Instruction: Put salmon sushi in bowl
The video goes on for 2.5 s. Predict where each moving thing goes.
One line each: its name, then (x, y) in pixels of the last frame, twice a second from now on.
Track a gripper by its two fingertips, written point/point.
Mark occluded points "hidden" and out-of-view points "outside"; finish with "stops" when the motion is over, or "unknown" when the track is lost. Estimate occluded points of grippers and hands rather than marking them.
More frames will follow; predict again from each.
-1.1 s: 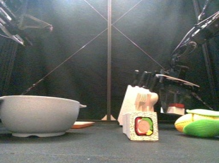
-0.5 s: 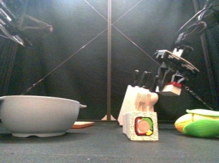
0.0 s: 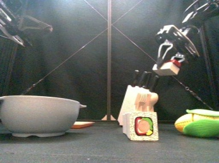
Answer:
red-topped white sushi piece: (167, 68) (126, 63) (85, 57) (65, 76) (59, 88) hidden
left gripper: (52, 30)/(31, 46) (52, 34)/(31, 48) (52, 37)/(30, 50) stops
right gripper: (158, 69)/(170, 68) (115, 60)/(128, 63) (73, 52)/(87, 58) (51, 72)/(66, 78) (45, 84)/(60, 91) (46, 85)/(60, 93)

